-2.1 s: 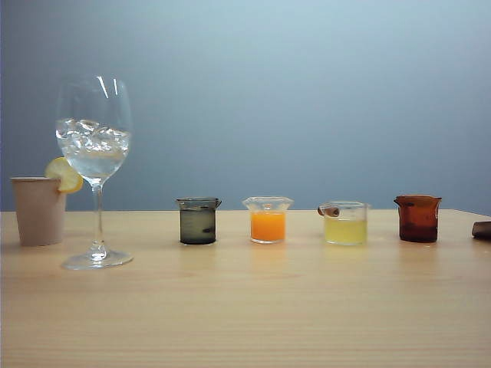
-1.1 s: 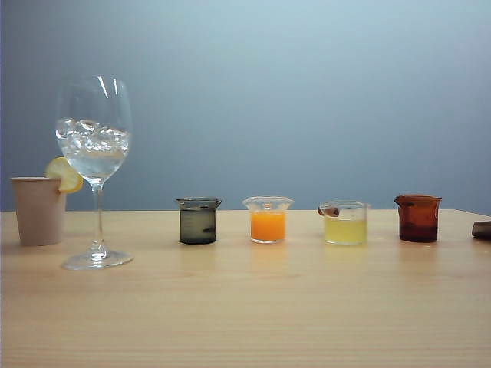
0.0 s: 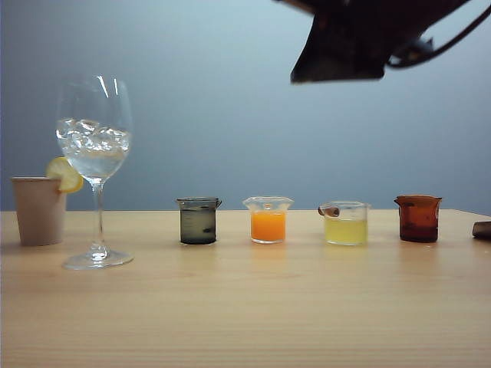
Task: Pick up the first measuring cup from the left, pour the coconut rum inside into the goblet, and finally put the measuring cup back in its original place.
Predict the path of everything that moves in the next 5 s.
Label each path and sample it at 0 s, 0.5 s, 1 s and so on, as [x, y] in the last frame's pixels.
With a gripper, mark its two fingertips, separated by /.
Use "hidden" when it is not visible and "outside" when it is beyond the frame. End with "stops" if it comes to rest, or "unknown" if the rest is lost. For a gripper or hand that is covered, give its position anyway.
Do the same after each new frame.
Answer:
robot's right gripper: [295, 77]/[296, 77] [240, 160]/[241, 161] [167, 193]/[202, 198] [167, 223]/[224, 226] [157, 219]/[216, 220] [168, 228]/[225, 229] [162, 227]/[218, 228] [173, 225]/[227, 228] [166, 224]/[219, 228] [176, 226]/[209, 228] [174, 226]/[204, 226]

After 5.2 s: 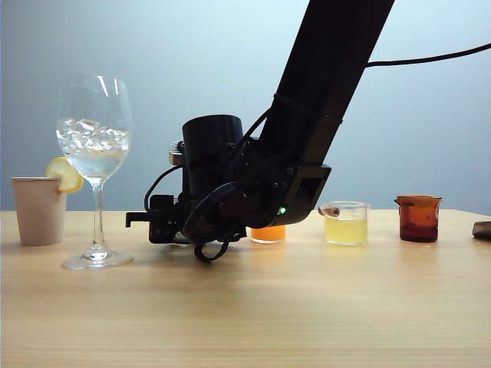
smoky gray glass measuring cup: [189, 221] [184, 209] [187, 184] [191, 151] [197, 133] [202, 114] [194, 90] [181, 67] [172, 41] [166, 35] [165, 43]
robot's right gripper: [169, 226]/[199, 226] [163, 216]/[194, 217] [165, 200]/[196, 201] [171, 149]/[202, 152] [173, 141]/[204, 144] [186, 121]/[218, 124] [170, 86]/[203, 91] [153, 72]/[186, 77] [146, 44]/[178, 49] [142, 46]/[173, 48] [143, 48]/[173, 48]

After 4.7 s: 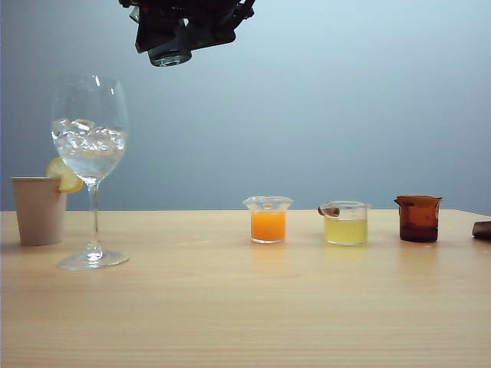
smoky gray glass measuring cup: [165, 41] [165, 45] [160, 56] [155, 55] [149, 54] [140, 49] [135, 48] [131, 46] [129, 41] [127, 37] [124, 33]
robot's right gripper: [142, 46]/[173, 47] [143, 51]/[172, 50] [139, 64]/[167, 59] [136, 65]/[160, 55] [132, 67]/[153, 53] [128, 66]/[146, 47] [124, 66]/[140, 44] [123, 67]/[137, 43] [124, 68]/[136, 42] [124, 65]/[134, 37] [119, 58]/[125, 27]

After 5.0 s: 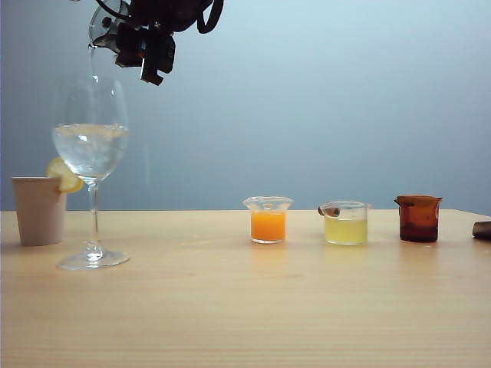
smoky gray glass measuring cup: [124, 33] [120, 29] [120, 23] [119, 22] [116, 31] [116, 31] [137, 14] [187, 30] [184, 77] [176, 113] [177, 132]
robot's right gripper: [118, 58]/[125, 27] [118, 58]/[120, 25] [119, 52]/[120, 18] [120, 52]/[118, 17] [117, 61]/[114, 26] [118, 62]/[114, 26] [127, 31]/[143, 5] [171, 35]/[199, 31] [163, 98]/[191, 98] [151, 121]/[181, 124] [154, 139]/[183, 141]

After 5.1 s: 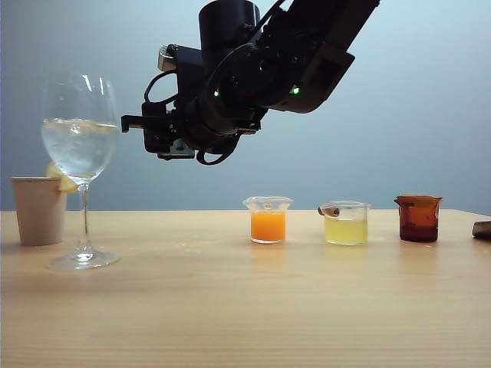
smoky gray glass measuring cup: [177, 135] [173, 148] [168, 174] [168, 195] [176, 209] [176, 212] [177, 213] [178, 216] [178, 219] stops
robot's right gripper: [154, 141]/[184, 142] [150, 153]/[180, 154] [146, 186]/[177, 186] [146, 199]/[177, 199] [159, 211]/[189, 212] [159, 215]/[189, 214] [162, 220]/[191, 219] [162, 223]/[191, 221] [160, 223]/[193, 221] [152, 223]/[198, 221] [148, 226]/[195, 224]

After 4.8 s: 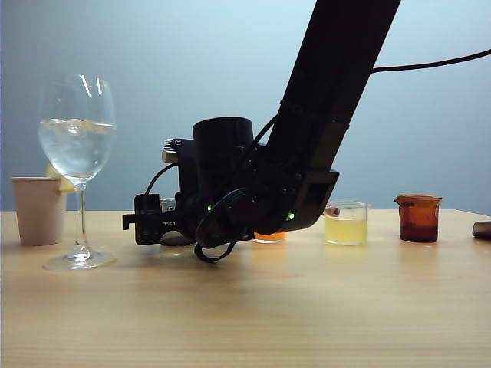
robot's left gripper: outside outside outside outside outside outside outside outside [48, 130]/[48, 130] [35, 157]/[35, 157] [21, 136]/[21, 136]
robot's right gripper: [150, 223]/[196, 221] [149, 228]/[196, 227] [154, 237]/[202, 235] [175, 235]/[179, 235] [202, 199]/[203, 199] [262, 72]/[263, 73] outside [442, 57]/[443, 58] [441, 178]/[442, 178] [439, 222]/[443, 222] [455, 198]/[459, 199]

